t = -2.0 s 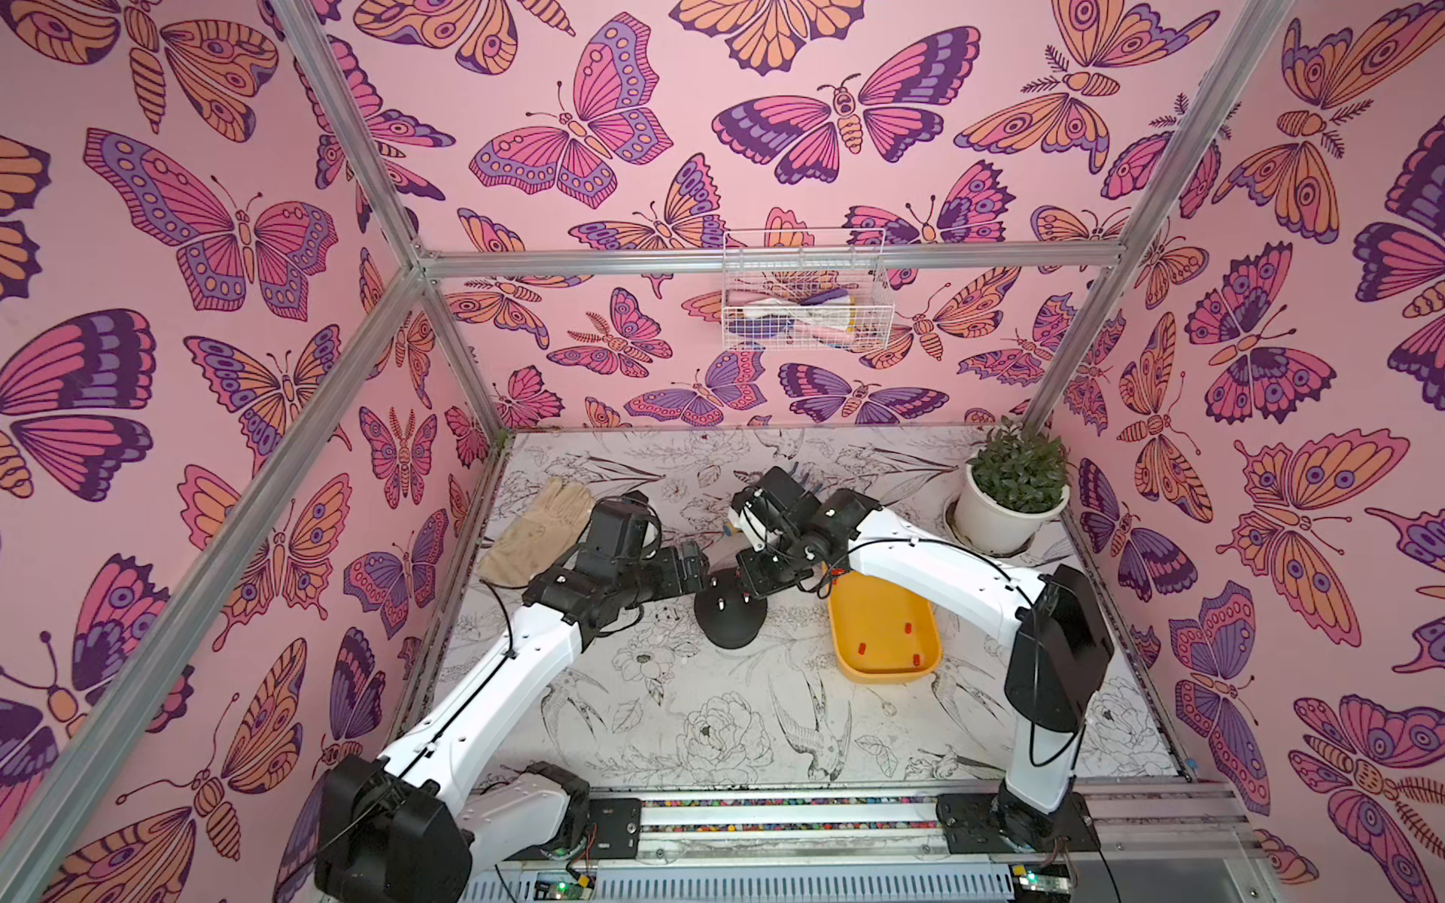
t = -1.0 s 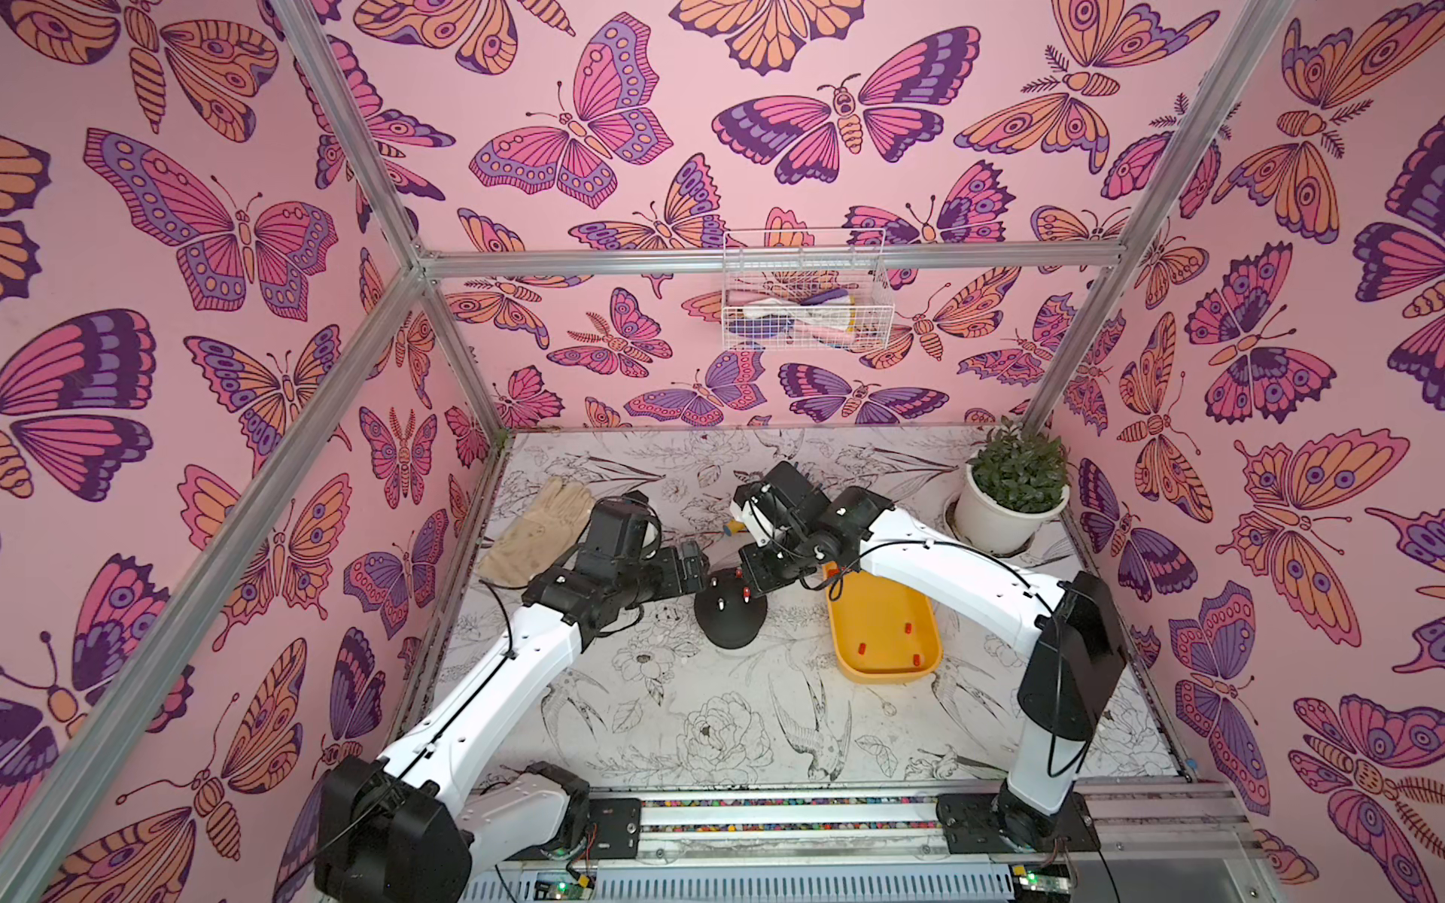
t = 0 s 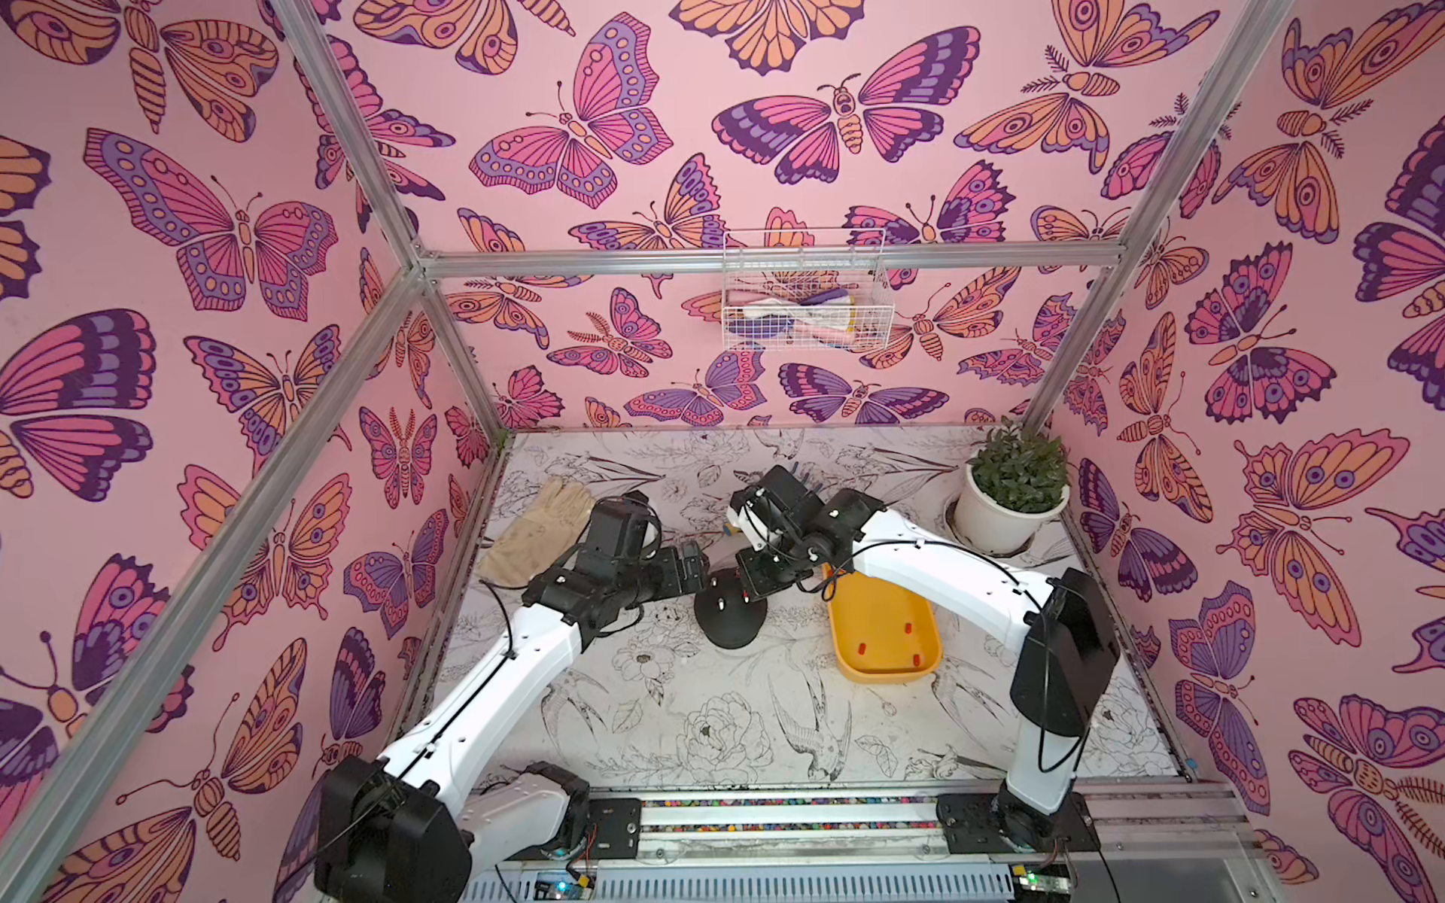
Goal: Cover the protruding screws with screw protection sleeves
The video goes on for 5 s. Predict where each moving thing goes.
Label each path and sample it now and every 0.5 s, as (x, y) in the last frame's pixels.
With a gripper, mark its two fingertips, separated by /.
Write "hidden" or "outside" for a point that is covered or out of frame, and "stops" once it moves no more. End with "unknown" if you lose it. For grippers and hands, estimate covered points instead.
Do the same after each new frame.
robot's right gripper: (742, 586)/(742, 586) (742, 587)/(743, 586) (743, 588)/(744, 588) (743, 589)/(744, 588) (744, 590)/(745, 590) (745, 592)/(745, 592) (745, 594)/(745, 594) (745, 594)/(745, 593) (747, 589)/(748, 589) (807, 549)/(810, 549) (865, 590)/(868, 590)

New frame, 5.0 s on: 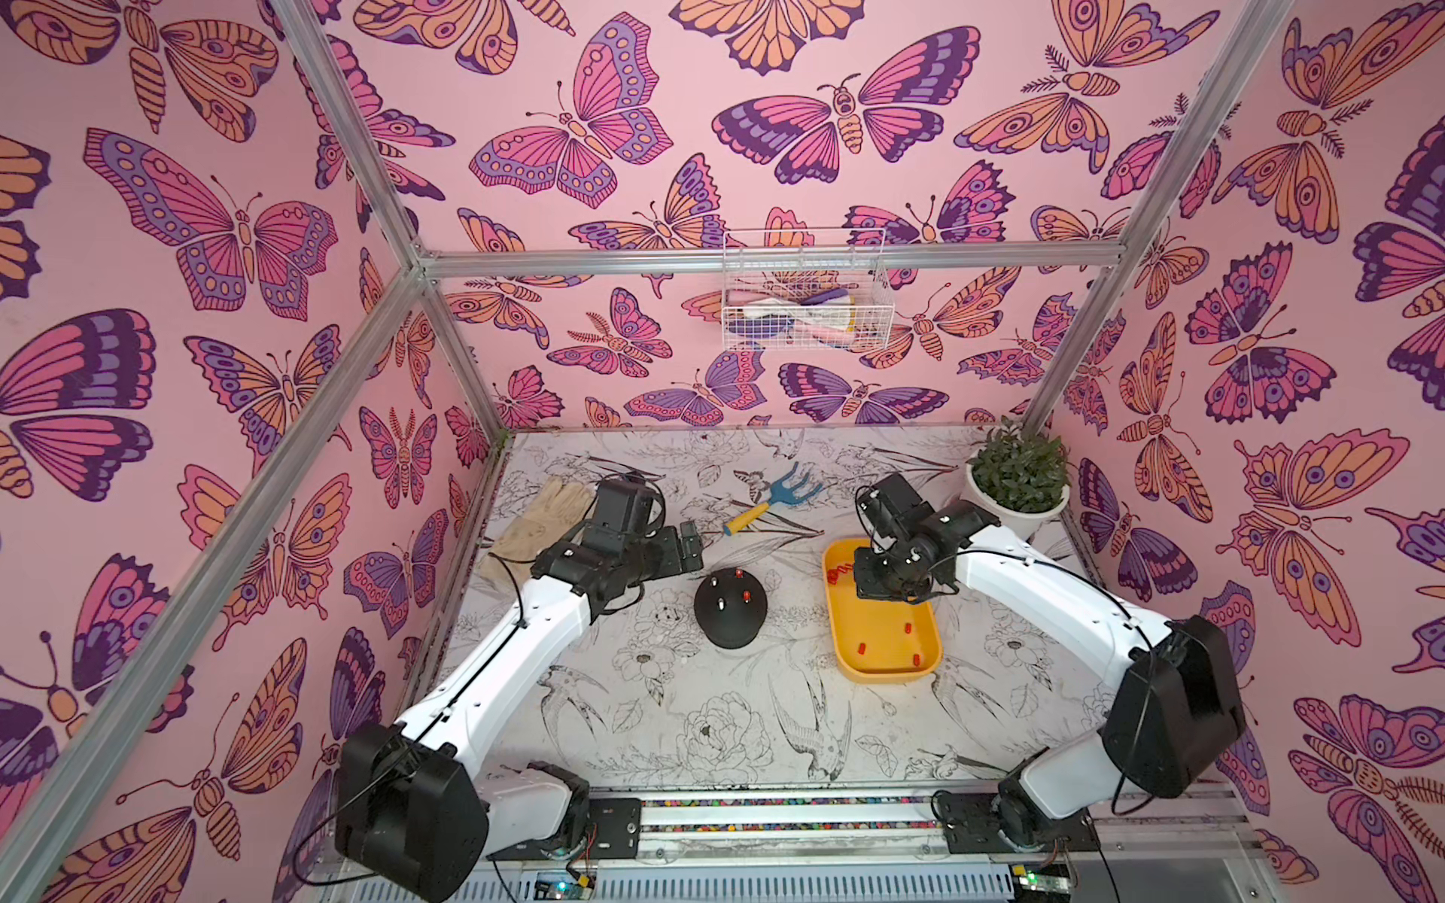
robot's right gripper: (865, 590)/(868, 590) (885, 606)/(889, 606) (897, 617)/(902, 618) (903, 626)/(909, 627) (905, 628)/(913, 630) (907, 630)/(915, 632) (906, 631)/(914, 633) (906, 629)/(912, 630) (907, 629)/(911, 630) (906, 622)/(909, 622) (881, 602)/(885, 603)

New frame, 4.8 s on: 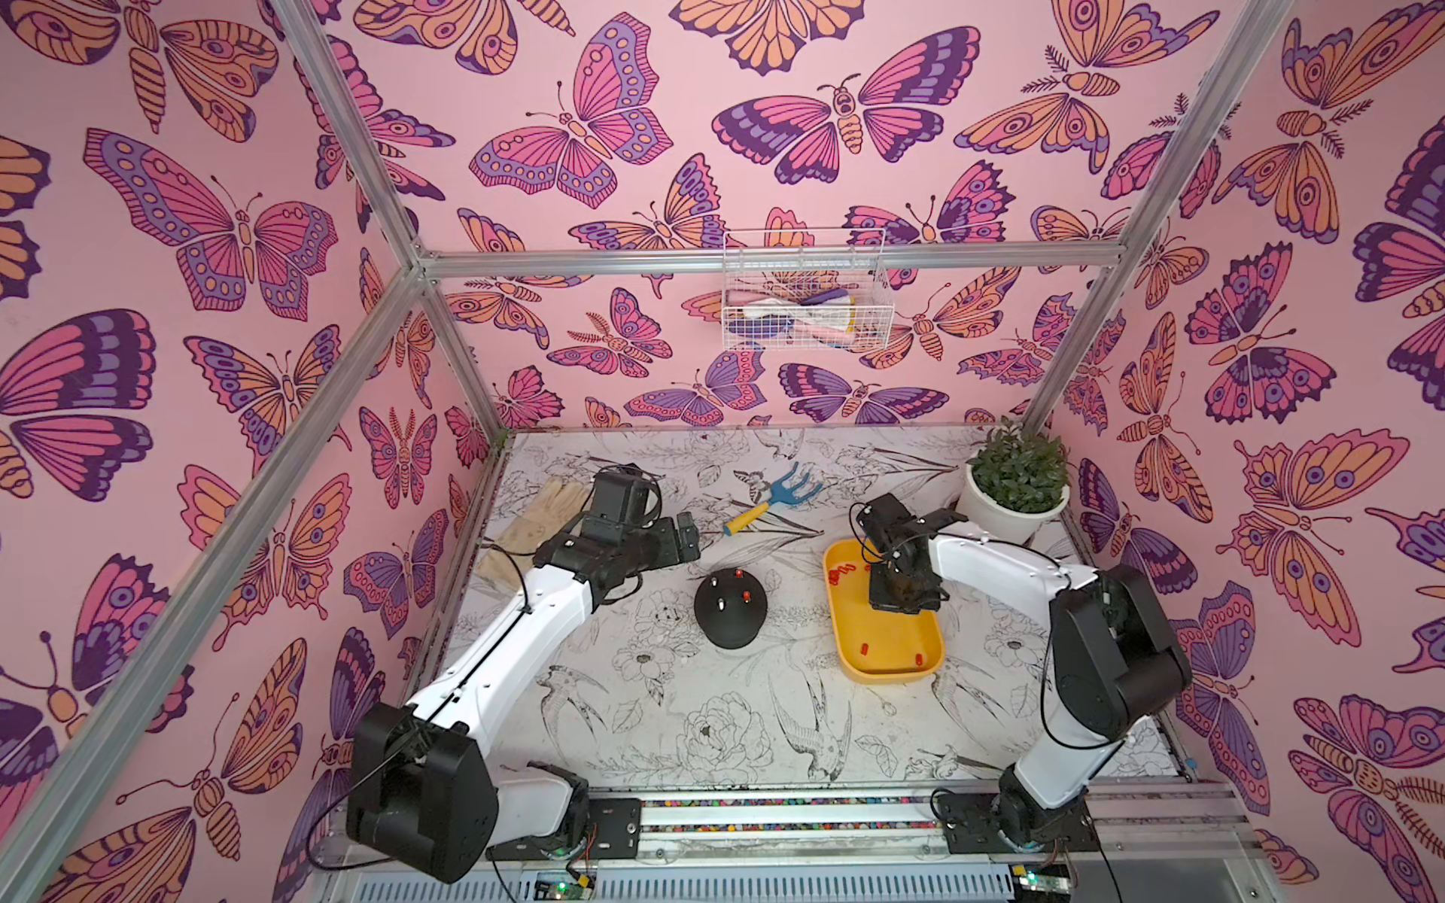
robot's right gripper: (894, 608)/(898, 608) (869, 611)/(873, 611) (864, 613)/(868, 613) stops

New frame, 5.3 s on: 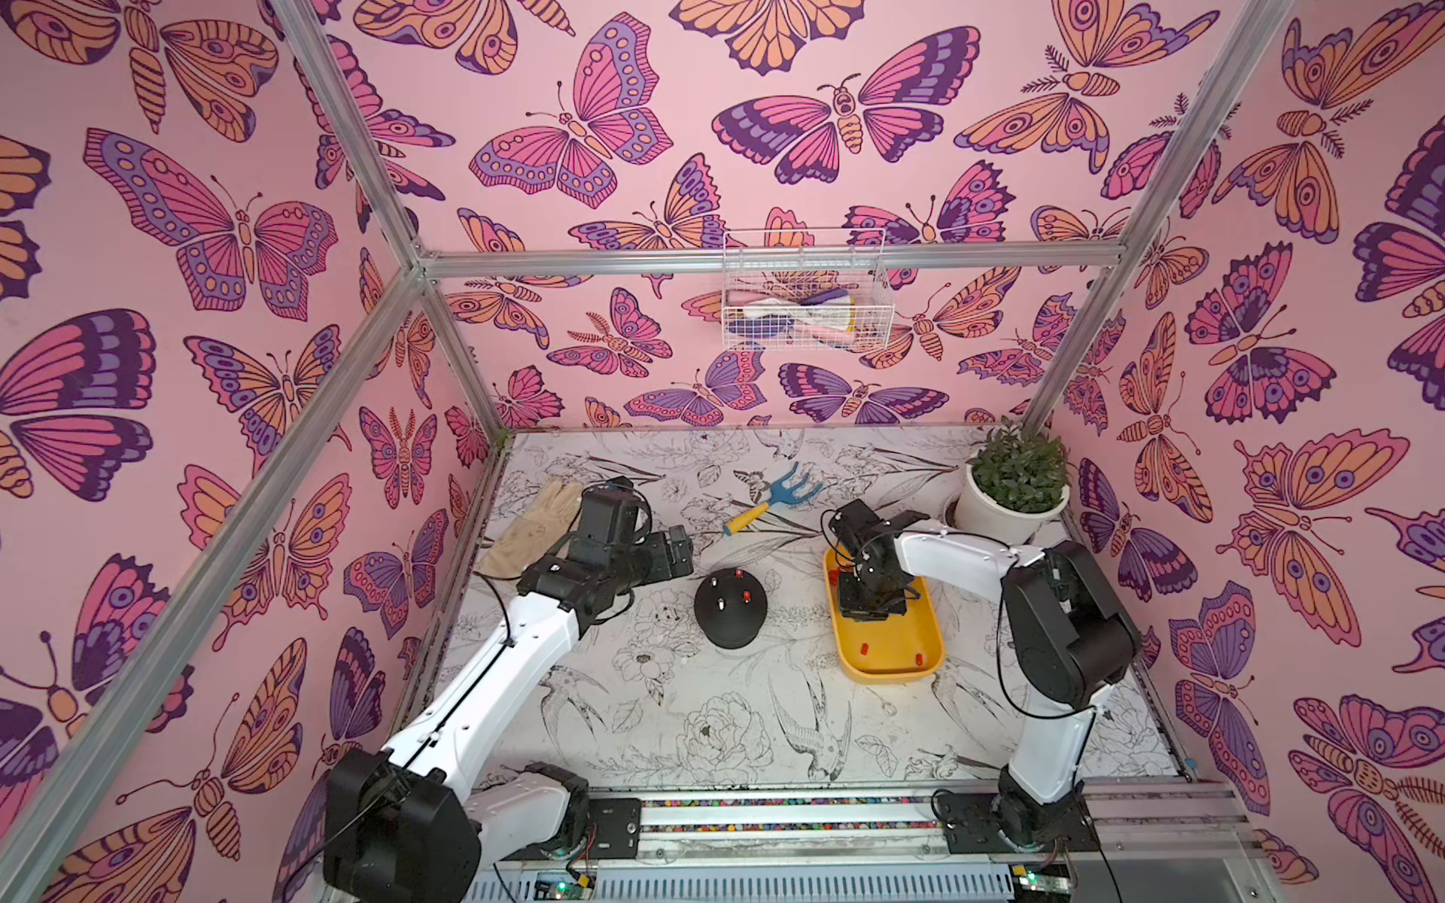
robot's left gripper: (635, 558)/(691, 545) (635, 558)/(691, 545) (650, 548)/(706, 537) (702, 535)/(758, 532) (762, 533)/(816, 535) (801, 536)/(852, 543) (824, 540)/(875, 550) (836, 551)/(888, 563) stops
robot's right gripper: (856, 619)/(861, 620) (856, 619)/(860, 619) (857, 612)/(861, 613) (857, 602)/(861, 601) (861, 596)/(865, 596) (865, 592)/(869, 591) (868, 588)/(872, 587) (874, 580)/(878, 580) stops

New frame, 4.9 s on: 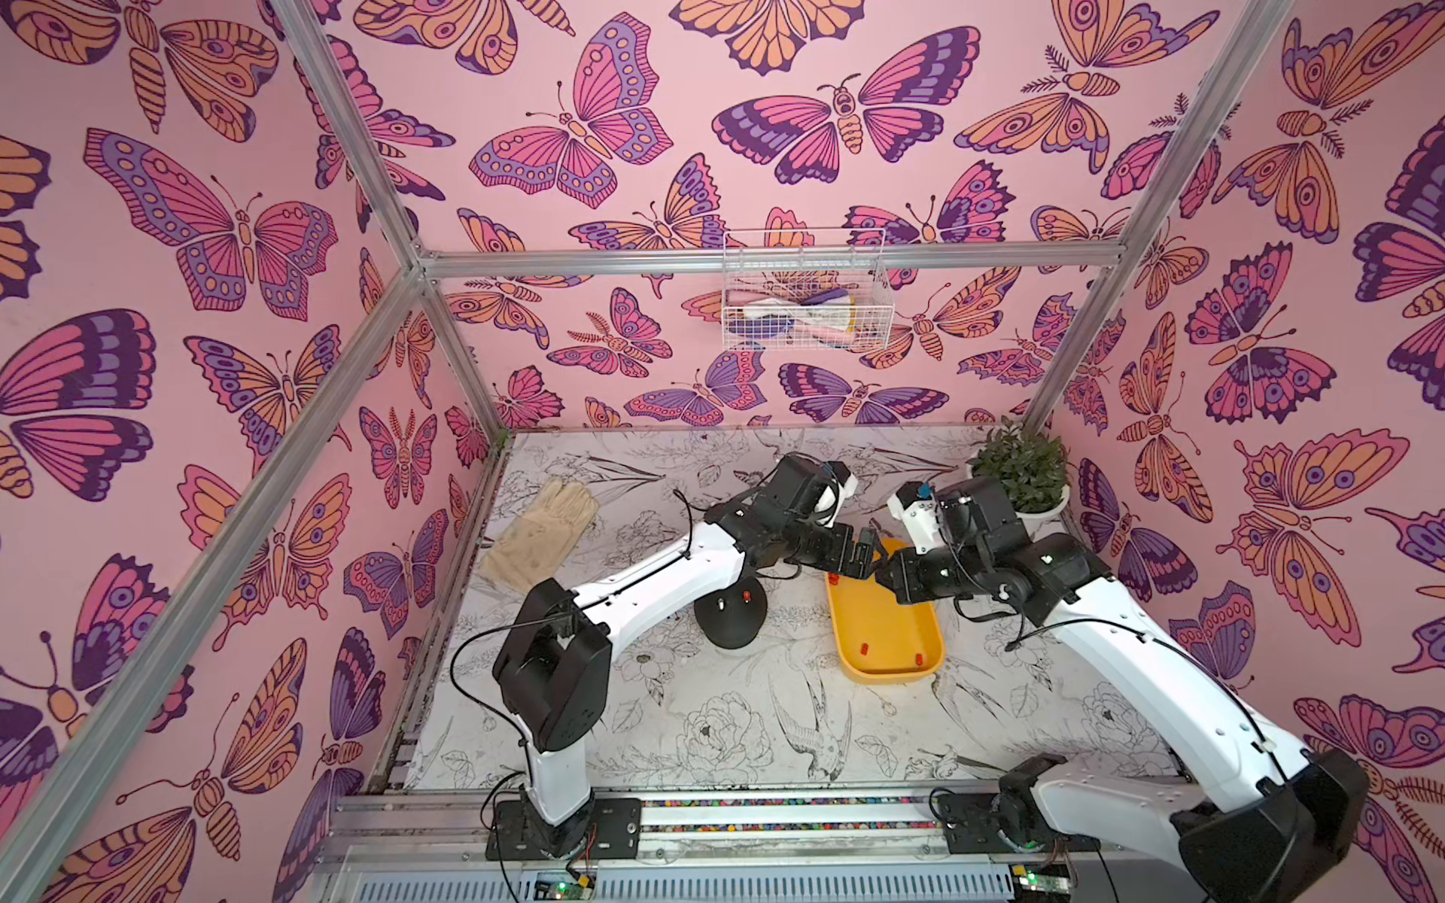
robot's left gripper: (837, 550)/(889, 561) (836, 551)/(887, 562) (835, 553)/(887, 563) (833, 554)/(885, 565) (832, 555)/(884, 566) (831, 558)/(882, 569) (830, 558)/(881, 568) (824, 545)/(876, 553) (789, 518)/(841, 522) (711, 515)/(763, 511) (642, 532)/(696, 523)
robot's right gripper: (876, 576)/(880, 576) (875, 577)/(880, 576) (876, 577)/(880, 577) (876, 577)/(880, 577) (875, 577)/(879, 577) (875, 577)/(879, 577) (875, 577)/(878, 577) (874, 574)/(877, 573) (872, 569)/(875, 569) (852, 567)/(854, 567) (802, 560)/(804, 559)

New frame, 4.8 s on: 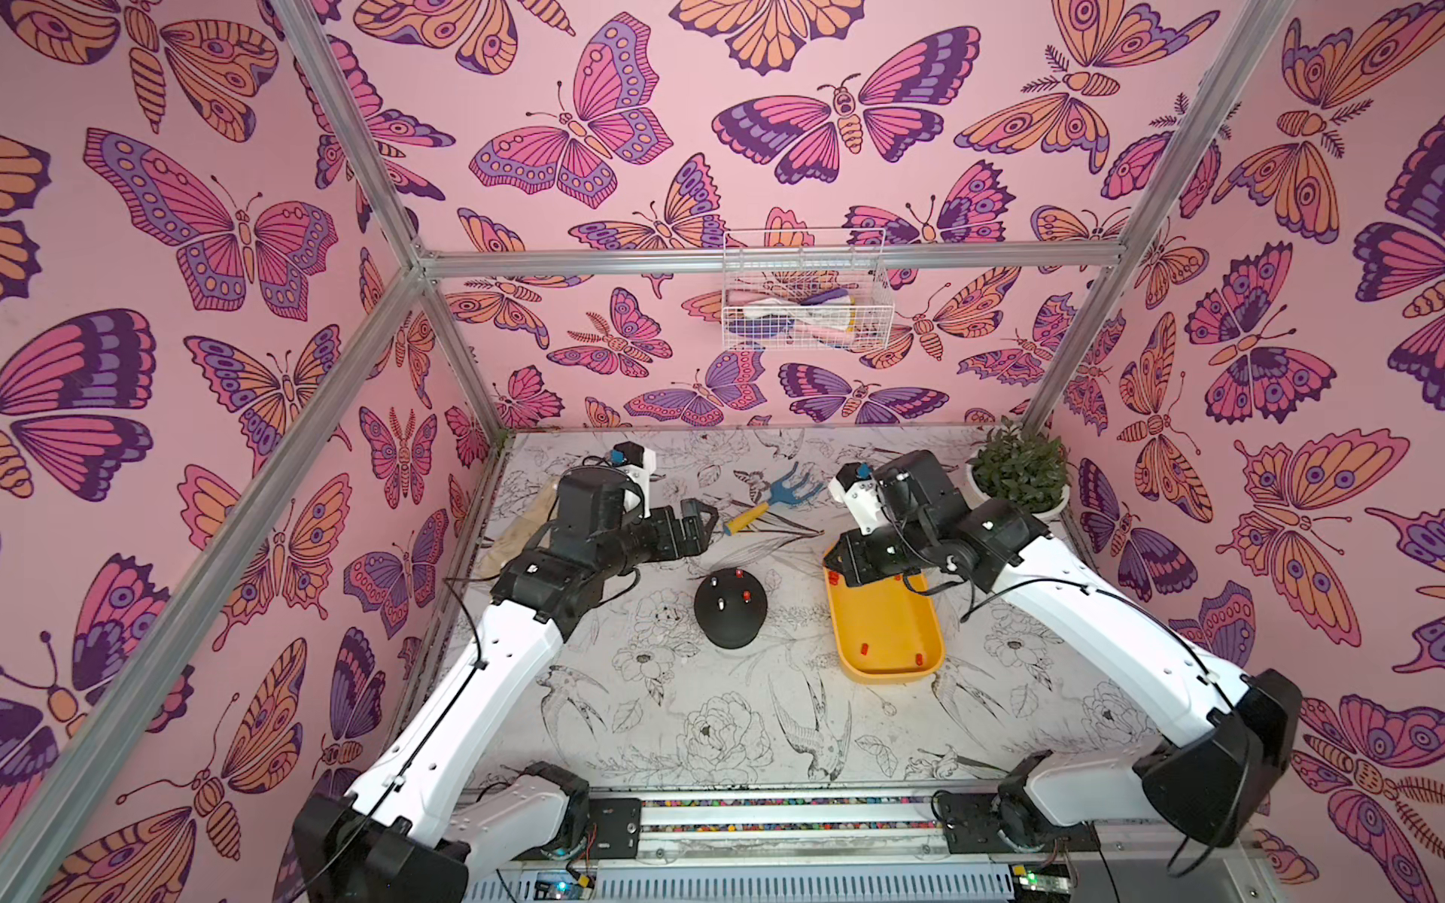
robot's left gripper: (663, 521)/(716, 514) (624, 543)/(678, 532) (613, 555)/(667, 540) (611, 557)/(662, 538) (606, 554)/(655, 533) stops
robot's right gripper: (824, 563)/(827, 562) (775, 556)/(777, 555) (744, 560)/(746, 560) (722, 569)/(725, 569) (715, 571)/(718, 570) stops

